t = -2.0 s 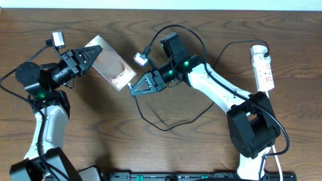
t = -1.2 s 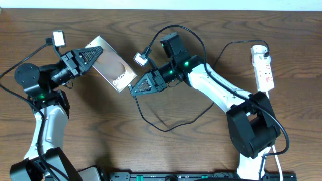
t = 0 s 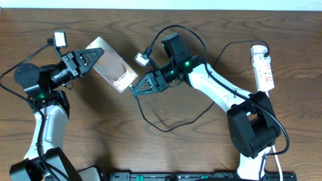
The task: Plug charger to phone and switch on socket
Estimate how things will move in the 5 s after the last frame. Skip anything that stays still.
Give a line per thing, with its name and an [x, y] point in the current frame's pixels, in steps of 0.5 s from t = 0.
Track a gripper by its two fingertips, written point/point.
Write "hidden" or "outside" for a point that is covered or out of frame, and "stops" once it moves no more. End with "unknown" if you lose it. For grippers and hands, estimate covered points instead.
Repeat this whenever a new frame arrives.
robot's left gripper: [102, 51]/[102, 51] [103, 51]/[103, 51] [103, 52]/[103, 52] [104, 54]/[104, 54] [104, 54]/[104, 54] [104, 54]/[104, 54] [104, 54]/[104, 54] [104, 54]/[104, 54] [105, 56]/[105, 56] stops

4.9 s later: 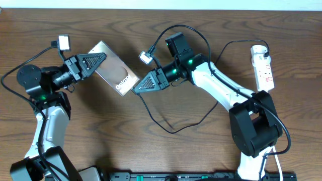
Galaxy smartphone: [114, 68] [117, 75] [113, 76] [112, 83] [114, 94] [114, 100] [115, 103] stops
black charger cable: [215, 106] [215, 107] [215, 107] [217, 108] [221, 109] [222, 110] stops
robot's left gripper: [105, 56]/[105, 56] [109, 61]/[109, 61] [101, 61]/[101, 61] [104, 68]/[104, 68] [105, 87]/[105, 86] [106, 94]/[106, 93] [104, 98]/[107, 90] [104, 103]/[108, 90] [99, 107]/[106, 92] [97, 111]/[104, 95] [79, 108]/[90, 93]
robot's right gripper: [136, 89]/[136, 89] [136, 87]/[137, 86] [137, 85]/[144, 83] [161, 77]/[178, 79] [167, 76]/[186, 79] stops

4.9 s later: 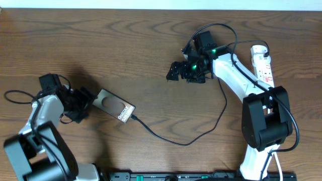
robot's left gripper: [86, 112]/[96, 96] [76, 73]/[95, 63] [81, 73]/[101, 64] [80, 73]/[100, 65] [81, 75]/[101, 66] stops
robot's right gripper: [168, 77]/[187, 80] [174, 67]/[193, 70] [259, 22]/[291, 29] [284, 53]/[309, 62] [257, 60]/[276, 65] [252, 59]/[271, 63] [253, 60]/[273, 64] [249, 59]/[267, 64] [250, 61]/[268, 67] [281, 37]/[305, 51] [298, 25]/outside

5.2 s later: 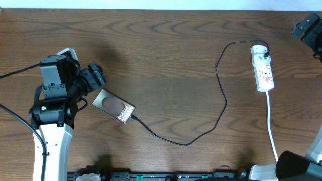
robot's left gripper: [81, 77]/[101, 68] [72, 76]/[95, 69] [80, 95]/[100, 91] [84, 105]/[104, 101] stops
robot's right gripper: [298, 25]/outside [298, 25]/outside [299, 25]/outside [298, 25]/outside [298, 25]/outside [298, 25]/outside [290, 26]/[314, 44] [249, 58]/[274, 63] [239, 98]/[262, 103] [243, 100]/[268, 104] [243, 100]/[268, 105]

